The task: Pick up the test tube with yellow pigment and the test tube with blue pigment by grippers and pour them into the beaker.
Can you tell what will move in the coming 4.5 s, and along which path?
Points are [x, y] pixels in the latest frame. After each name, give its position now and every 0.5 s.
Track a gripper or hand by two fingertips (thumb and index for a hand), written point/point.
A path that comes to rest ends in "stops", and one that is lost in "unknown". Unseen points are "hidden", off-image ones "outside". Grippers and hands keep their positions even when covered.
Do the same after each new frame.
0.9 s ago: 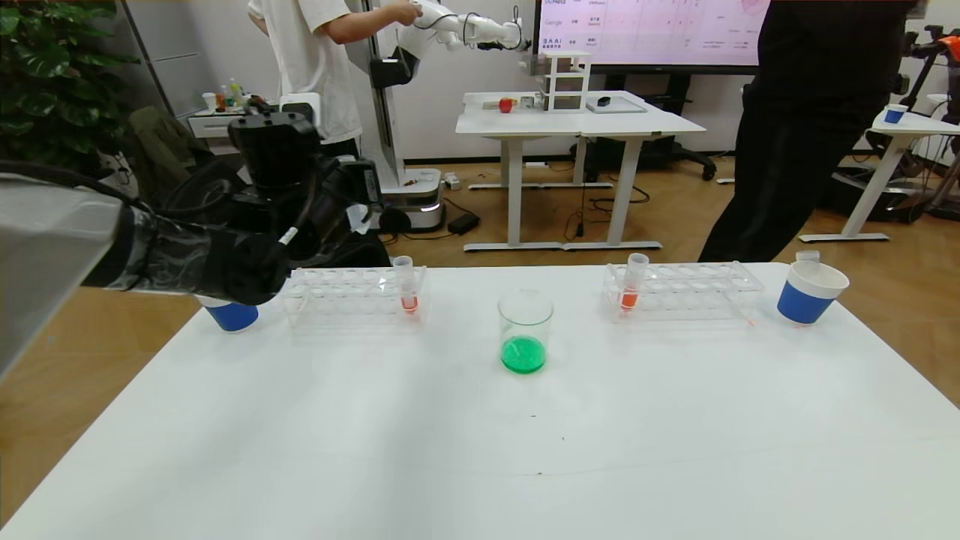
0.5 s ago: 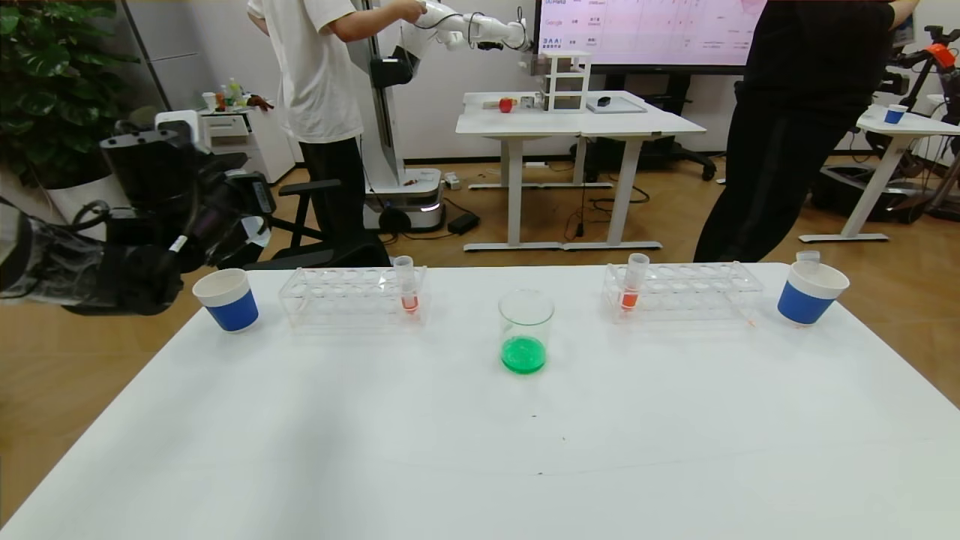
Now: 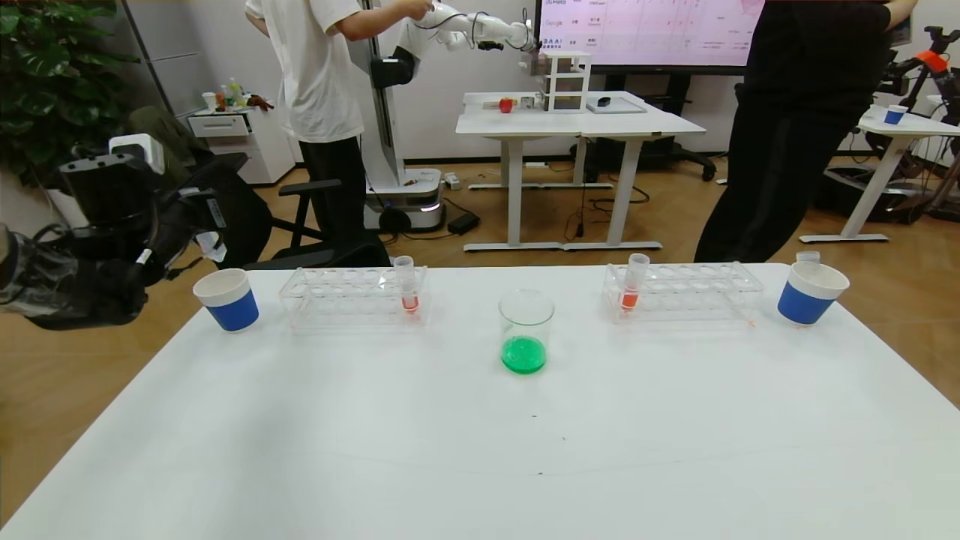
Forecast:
empty clear test tube: [210, 246] [215, 272] [219, 293] stops
black robot gripper: [197, 241]/[223, 237] [203, 264]/[231, 259] [204, 281]/[240, 274] [196, 273]/[247, 267] [189, 232]/[242, 226] [176, 150]/[234, 141] [168, 100]/[230, 90] outside outside outside
hand of person in white shirt: [426, 2]/[434, 9] [425, 2]/[433, 9] [423, 2]/[430, 9] [415, 2]/[421, 9] [405, 8]/[413, 16] [401, 21]/[410, 29] [401, 33]/[410, 42] [406, 44]/[414, 53] [412, 48]/[420, 57] [415, 47]/[423, 55]

